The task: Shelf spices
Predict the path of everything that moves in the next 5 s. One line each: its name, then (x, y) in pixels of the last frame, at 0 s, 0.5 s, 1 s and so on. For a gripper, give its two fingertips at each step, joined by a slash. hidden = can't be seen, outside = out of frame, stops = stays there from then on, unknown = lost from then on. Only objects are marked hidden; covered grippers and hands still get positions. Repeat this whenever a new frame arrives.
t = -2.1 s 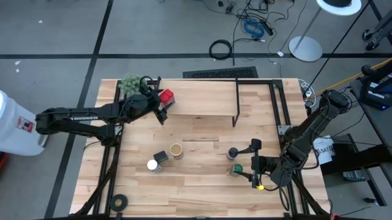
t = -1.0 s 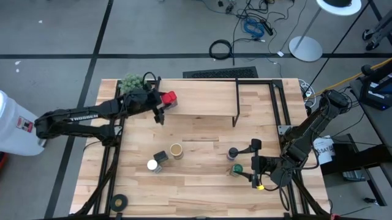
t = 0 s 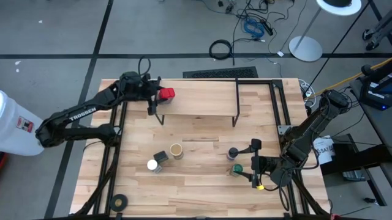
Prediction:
robot's left gripper: (165, 89)/(167, 99) (168, 90)/(169, 100) (168, 87)/(170, 97) (167, 91)/(168, 101) (169, 92)/(169, 102) (169, 89)/(171, 102) (169, 90)/(170, 104) (158, 100)/(158, 114) (160, 131)/(157, 141) (169, 147)/(168, 153) (175, 148)/(176, 153)

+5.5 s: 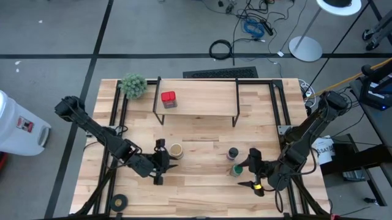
green-lidded spice jar: (236, 170) (236, 170) (236, 170) (236, 170) (236, 170) (234, 175) (223, 174) (206, 128) (198, 97) (194, 87) (190, 85)
robot's left gripper: (178, 160)/(178, 165) (179, 159)/(179, 164) (179, 158)/(179, 164) (179, 158)/(179, 163) (180, 158)/(180, 164) (180, 157)/(180, 162) (179, 153)/(180, 159) (176, 154)/(177, 160) stops
robot's right gripper: (238, 183)/(238, 167) (238, 185)/(238, 170) (238, 177)/(240, 163) (235, 177)/(239, 163) (234, 174)/(237, 165) (233, 179)/(235, 171) (222, 178)/(222, 168) (206, 134)/(206, 123) (198, 103)/(199, 92) (192, 88)/(193, 78) (190, 88)/(190, 80)

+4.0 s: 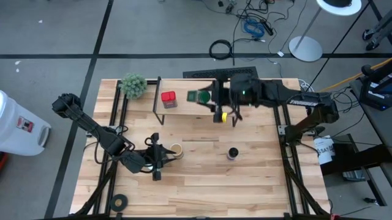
green-lidded spice jar: (198, 97) (194, 87) (190, 85) (188, 95) (187, 98) (187, 99) (186, 99) stops
robot's right gripper: (198, 103)/(199, 92) (192, 88)/(193, 78) (190, 88)/(190, 80) (187, 101)/(187, 93) (187, 102)/(186, 94) (186, 103)/(186, 95) (185, 103)/(185, 95) (184, 102)/(184, 93) (183, 100)/(183, 90) (196, 98)/(196, 87) (228, 134)/(228, 121)

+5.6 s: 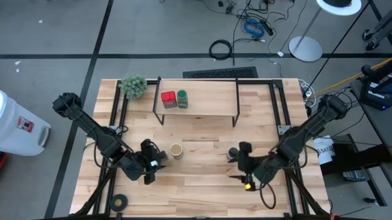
dark rectangular spice tin: (161, 158) (161, 158) hidden hidden hidden hidden hidden (170, 143) (185, 123) (198, 107) (202, 110)
robot's left gripper: (164, 159)/(165, 167) (163, 149)/(165, 159) (162, 149)/(166, 159) (161, 148)/(164, 159) (160, 151)/(163, 159) (161, 153)/(162, 158) (161, 152)/(162, 159) (169, 142)/(169, 148) (187, 113)/(188, 120) (196, 103)/(196, 110) (202, 107)/(201, 114)
robot's right gripper: (230, 176)/(229, 163) (224, 181)/(222, 168) (224, 181)/(222, 168) (224, 181)/(222, 168) (224, 181)/(222, 168) (224, 181)/(222, 168) (224, 181)/(222, 168) (224, 181)/(222, 168) (225, 180)/(223, 167) (216, 143)/(219, 131) (214, 124)/(216, 110)

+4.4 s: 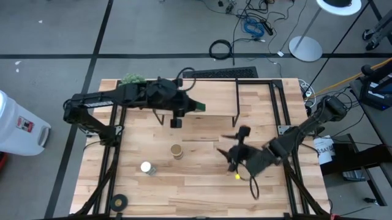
dark rectangular spice tin: (197, 106) (201, 110) (206, 111) (206, 108) (206, 108) (206, 106) (207, 102) stops
robot's left gripper: (194, 102)/(194, 110) (201, 107)/(200, 114) (204, 107)/(203, 114) (204, 104)/(204, 111) (204, 103)/(204, 110) (205, 98)/(204, 109) (198, 83)/(200, 99) (190, 104)/(190, 120) (187, 117)/(187, 133) stops
robot's right gripper: (218, 148)/(221, 136) (215, 126)/(217, 112) (210, 121)/(211, 107) (206, 117)/(207, 106) (205, 114)/(206, 107) (206, 111)/(206, 105) (208, 108)/(209, 102) (211, 104)/(211, 98) (211, 101)/(212, 96) (207, 102)/(208, 97) (208, 102)/(209, 96)

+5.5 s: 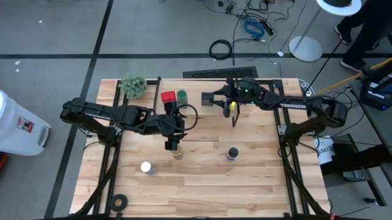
black-lidded purple spice jar: (232, 154) (232, 154) (232, 154) (232, 154) (232, 154) (232, 154) (232, 154) (233, 153) (231, 148) (228, 144) (227, 144)
robot's left gripper: (187, 117)/(187, 133) (174, 123)/(176, 138) (167, 136)/(169, 151) (197, 140)/(198, 156) (213, 138)/(212, 153) (217, 139)/(215, 154) (216, 144)/(214, 159) (213, 145)/(211, 160) (211, 141)/(211, 155) (216, 139)/(217, 154) (221, 138)/(222, 153)
robot's right gripper: (210, 101)/(211, 94) (219, 108)/(220, 101) (221, 139)/(220, 131) (230, 153)/(230, 144) (241, 164)/(243, 152) (232, 161)/(236, 149) (227, 160)/(230, 148) (226, 155)/(229, 147) (225, 151)/(228, 143) (222, 145)/(225, 136) (221, 145)/(224, 136)

